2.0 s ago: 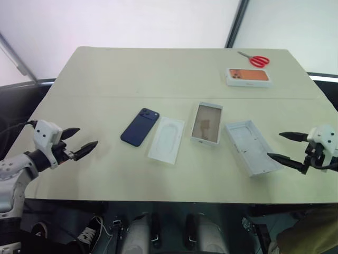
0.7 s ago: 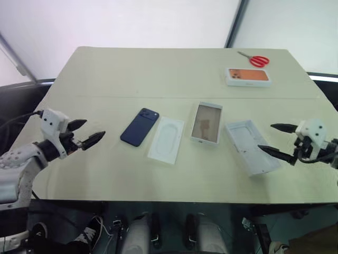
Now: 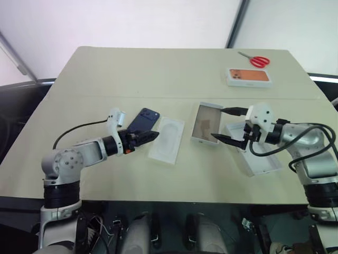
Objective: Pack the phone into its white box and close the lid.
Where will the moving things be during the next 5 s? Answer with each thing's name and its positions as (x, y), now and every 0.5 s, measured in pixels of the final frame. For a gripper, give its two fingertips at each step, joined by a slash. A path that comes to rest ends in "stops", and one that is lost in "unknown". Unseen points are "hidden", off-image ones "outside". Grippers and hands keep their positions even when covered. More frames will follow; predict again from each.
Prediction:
white insert tray: (166, 140) (169, 139) (171, 138) (169, 131) (164, 114) (165, 106) (171, 117) (190, 122) (192, 132) (190, 134) (189, 134)
white box base with brown interior: (207, 124) (208, 125) (210, 125) (210, 125) (204, 127) (190, 133) stops
left gripper: (150, 133)/(160, 133) (154, 138)/(161, 137) (157, 143)/(163, 141) (157, 138)/(160, 137) (153, 122)/(155, 120) (153, 116)/(155, 115) (160, 126)/(162, 125) (177, 129)/(180, 128) (182, 131)/(186, 129) (171, 121)/(176, 121) (157, 116)/(160, 115)
right gripper: (220, 110)/(211, 134) (222, 109)/(212, 132) (224, 107)/(213, 131) (217, 115)/(207, 136) (198, 137)/(192, 150) (184, 150)/(182, 153) (187, 143)/(186, 156) (220, 113)/(214, 124) (218, 114)/(212, 125) (208, 114)/(202, 124) (187, 128)/(186, 130)

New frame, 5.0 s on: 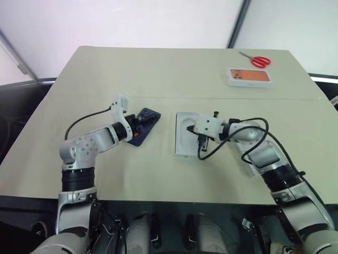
white insert tray: (189, 134) (186, 134) (184, 134) (183, 134) (184, 134) (184, 134) (183, 134) (185, 135) (184, 135) stops
white box base with brown interior: (189, 135) (186, 135) (184, 135) (183, 135) (184, 135) (184, 135) (183, 135) (185, 136) (184, 136) stops
left gripper: (157, 116)/(160, 115) (156, 116)/(159, 115) (143, 115)/(146, 114) (134, 116)/(137, 116) (138, 123)/(142, 121) (142, 129)/(146, 127) (142, 130)/(148, 127) (146, 129)/(153, 124) (147, 130)/(154, 125) (147, 132)/(151, 130) (145, 132)/(147, 131)
right gripper: (187, 128)/(186, 130) (181, 131)/(181, 133) (178, 122)/(178, 124) (167, 120)/(166, 121) (162, 125)/(161, 127) (156, 131)/(156, 133) (154, 132)/(154, 134) (156, 132)/(156, 134) (155, 132)/(155, 134) (154, 132)/(154, 134) (155, 128)/(154, 132)

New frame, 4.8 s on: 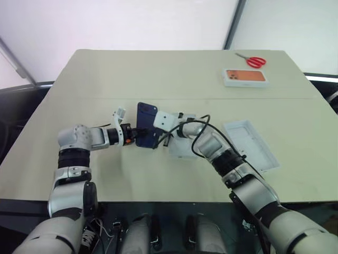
dark blue phone: (148, 125) (143, 126) (143, 125) (143, 124) (144, 123) (147, 121) (154, 121) (171, 130) stops
white insert tray: (183, 135) (180, 134) (180, 134) (180, 134) (180, 134) (177, 134) (174, 134) stops
white box base with brown interior: (183, 136) (180, 135) (180, 135) (180, 135) (180, 135) (177, 136) (174, 136) stops
left gripper: (146, 133)/(149, 131) (143, 132)/(145, 130) (144, 131)/(146, 129) (145, 130)/(148, 128) (146, 129)/(148, 128) (149, 127)/(151, 126) (156, 128)/(158, 126) (170, 137)/(173, 136) (174, 135)/(181, 130) (168, 135)/(176, 130) (165, 134)/(173, 129)
right gripper: (155, 132)/(154, 134) (156, 122)/(153, 129) (164, 132)/(161, 139) (173, 143)/(170, 149) (179, 151)/(177, 157) (174, 149)/(172, 161) (175, 142)/(173, 158) (196, 123)/(191, 138) (194, 124)/(188, 139) (190, 124)/(184, 139) (187, 124)/(182, 138)

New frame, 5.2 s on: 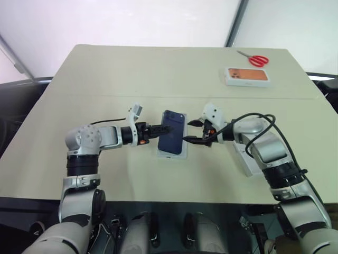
dark blue phone: (172, 132) (173, 134) (174, 135) (181, 135) (200, 135) (204, 135) (204, 135) (202, 135) stops
white box base with brown interior: (172, 135) (173, 135) (174, 136) (181, 136) (201, 136) (205, 136) (204, 136) (202, 136) stops
white box lid with blue phone picture: (252, 147) (252, 147) (252, 147) (253, 147) (257, 150) (258, 149) (262, 148) (261, 146) stops
left gripper: (165, 133)/(173, 128) (156, 130)/(162, 126) (146, 126)/(149, 125) (166, 138)/(168, 137) (185, 136)/(187, 135) (185, 135)/(187, 133) (175, 130)/(177, 129) (164, 123)/(166, 124) (153, 115)/(161, 127) (150, 117)/(159, 136) (154, 119)/(162, 140)
right gripper: (187, 124)/(182, 138) (187, 124)/(184, 135) (189, 126)/(188, 127) (196, 131)/(196, 133) (215, 132)/(214, 134) (221, 130)/(220, 132) (226, 127)/(226, 129) (230, 133)/(229, 135) (251, 129)/(238, 137) (254, 136)/(237, 143) (249, 143)/(233, 147)

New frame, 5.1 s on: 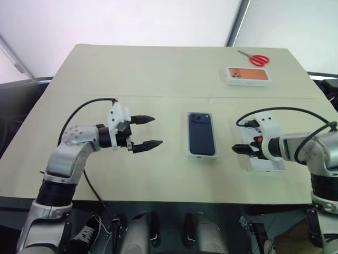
white box lid with blue phone picture: (261, 146) (257, 141) (213, 126) (172, 121) (181, 123) (190, 126) (199, 131) (201, 133) (204, 133) (208, 133) (210, 134)
left gripper: (155, 119)/(163, 141) (154, 119)/(163, 141) (151, 111)/(162, 129) (148, 105)/(161, 117) (165, 113)/(173, 120) (181, 120)/(185, 122) (188, 120)/(191, 121) (183, 123)/(185, 124) (186, 131)/(187, 132) (189, 129)/(191, 130) (191, 127)/(193, 128)
right gripper: (248, 145)/(232, 148) (240, 142)/(237, 141) (204, 125)/(201, 124) (168, 119)/(166, 118) (189, 114)/(186, 113) (209, 109)/(206, 108) (223, 115)/(221, 112) (222, 119)/(221, 121) (219, 125)/(218, 127) (222, 126)/(222, 128) (226, 126)/(226, 128)

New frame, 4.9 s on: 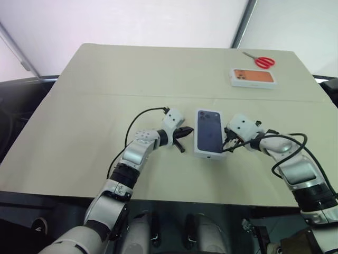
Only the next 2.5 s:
white box lid with blue phone picture: (210, 134) (210, 134) (206, 135) stops
left gripper: (192, 128)/(194, 129) (189, 123)/(191, 124) (193, 131)/(195, 132) (191, 143)/(193, 144) (169, 122)/(172, 125) (131, 114)/(144, 130)
right gripper: (225, 128)/(224, 130) (231, 115)/(230, 117) (224, 132)/(223, 134) (219, 148)/(218, 150) (217, 120)/(214, 123) (229, 111)/(216, 128)

